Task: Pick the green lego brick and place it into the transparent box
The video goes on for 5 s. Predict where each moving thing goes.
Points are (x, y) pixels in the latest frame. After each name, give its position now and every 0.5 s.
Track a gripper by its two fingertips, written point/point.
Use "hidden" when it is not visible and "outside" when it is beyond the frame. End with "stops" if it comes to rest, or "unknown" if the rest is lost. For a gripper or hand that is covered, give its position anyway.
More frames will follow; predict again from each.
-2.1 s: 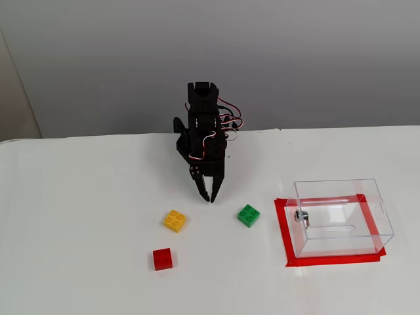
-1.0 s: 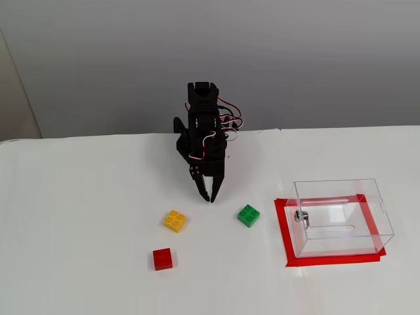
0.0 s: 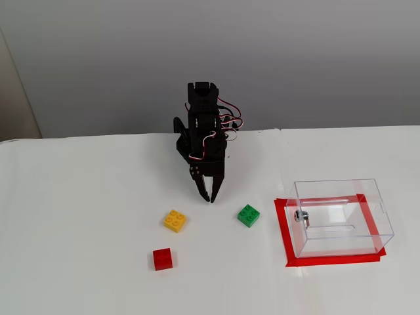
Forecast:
green lego brick: (249, 216) (249, 216) (249, 216) (249, 216) (249, 216) (249, 216) (249, 216) (249, 216) (249, 216) (253, 214) (262, 212)
black robot gripper: (209, 201)/(212, 202) (215, 199)/(219, 200) (222, 197)/(225, 197) (232, 199)/(235, 198) (234, 211)/(244, 204) (232, 220)/(252, 206) (232, 222)/(253, 205) (235, 225)/(256, 207) (238, 229)/(257, 210) (247, 223)/(257, 210) (254, 222)/(267, 207)

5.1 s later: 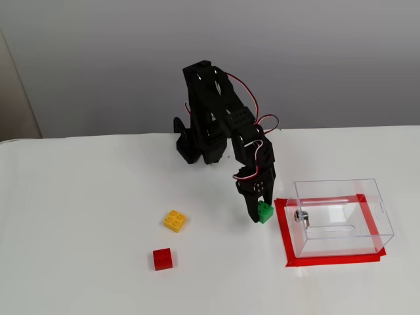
green lego brick: (263, 212) (268, 196) (304, 179) (331, 191) (333, 204) (322, 231) (330, 242) stops
black robot gripper: (256, 222)/(268, 207) (259, 207)/(273, 191) (299, 190)/(308, 173) (326, 203)/(333, 187) (331, 211)/(338, 195) (331, 215)/(338, 196) (334, 206)/(338, 196) (330, 192)/(334, 188) (298, 181)/(301, 178) (248, 172)/(252, 172) (221, 179)/(225, 180)

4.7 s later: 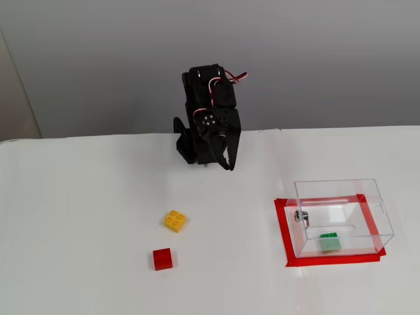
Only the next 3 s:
black robot gripper: (228, 169)/(232, 170) (217, 185)/(220, 186) (212, 191)/(216, 192) (208, 196)/(212, 197) (205, 199)/(209, 201) stops

